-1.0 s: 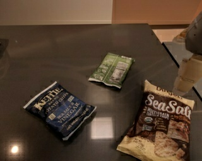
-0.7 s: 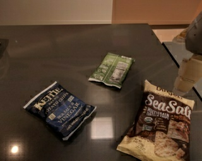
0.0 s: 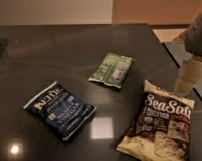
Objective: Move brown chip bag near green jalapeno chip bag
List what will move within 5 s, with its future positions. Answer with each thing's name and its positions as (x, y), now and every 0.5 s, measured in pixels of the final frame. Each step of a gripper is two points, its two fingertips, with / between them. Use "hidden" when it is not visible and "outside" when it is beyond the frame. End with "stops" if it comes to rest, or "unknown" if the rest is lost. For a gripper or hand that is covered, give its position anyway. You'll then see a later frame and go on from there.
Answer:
brown chip bag: (162, 126) (162, 126) (162, 126) (162, 126) (161, 127) (160, 127) (159, 123) (159, 117) (161, 106) (155, 92) (151, 80)
robot gripper: (173, 42)/(179, 95) (170, 54)/(188, 109) (164, 71)/(195, 126) (158, 79)/(194, 136) (152, 86)/(190, 142) (149, 91)/(186, 141) (152, 98)/(176, 129) (157, 99)/(169, 113) (160, 90)/(167, 97) (154, 78)/(161, 83) (151, 67)/(158, 73)

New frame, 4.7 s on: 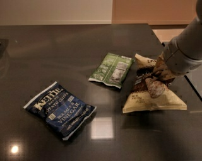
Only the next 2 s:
brown chip bag: (154, 87) (150, 76) (149, 73) (147, 72) (146, 72)
robot gripper: (153, 74)/(159, 80) (150, 64)/(157, 69) (147, 58)/(155, 66) (145, 55)/(153, 66) (142, 52)/(151, 66)

